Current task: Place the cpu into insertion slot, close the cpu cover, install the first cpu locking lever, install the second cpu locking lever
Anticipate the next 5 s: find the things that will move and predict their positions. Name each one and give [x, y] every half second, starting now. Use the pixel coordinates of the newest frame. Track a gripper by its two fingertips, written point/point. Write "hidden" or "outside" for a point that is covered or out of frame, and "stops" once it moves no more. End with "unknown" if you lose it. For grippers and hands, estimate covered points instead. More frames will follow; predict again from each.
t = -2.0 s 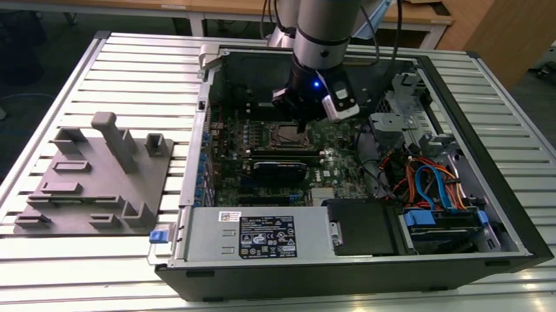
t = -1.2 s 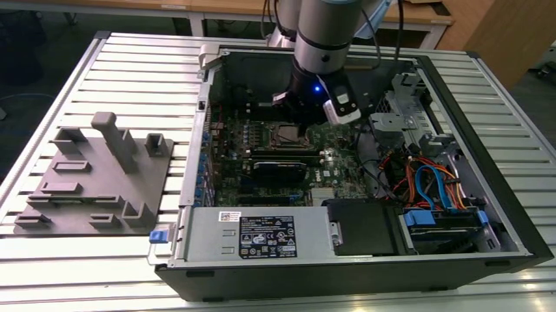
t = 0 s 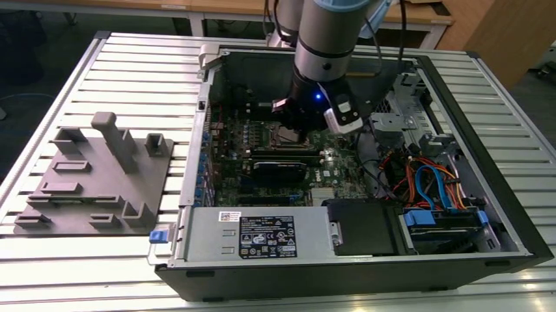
robot gripper: [300, 143]/[303, 142] [298, 143]/[301, 143] [296, 144]/[299, 143] [294, 144]/[297, 144] [291, 145]/[294, 144] [285, 145]/[289, 144] [282, 145]/[286, 145] [280, 147]/[284, 146] stops

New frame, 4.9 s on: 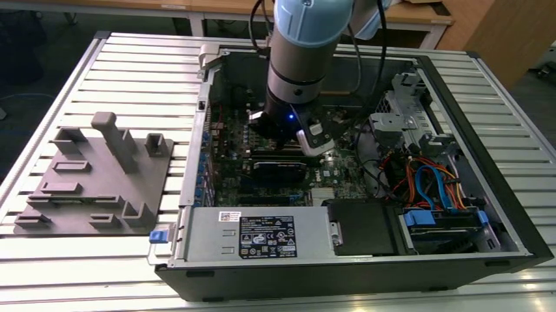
robot gripper: [277, 149]/[281, 148] [275, 150]/[278, 149] [272, 151]/[276, 150] [270, 151]/[274, 150] [269, 151]/[272, 151] stops

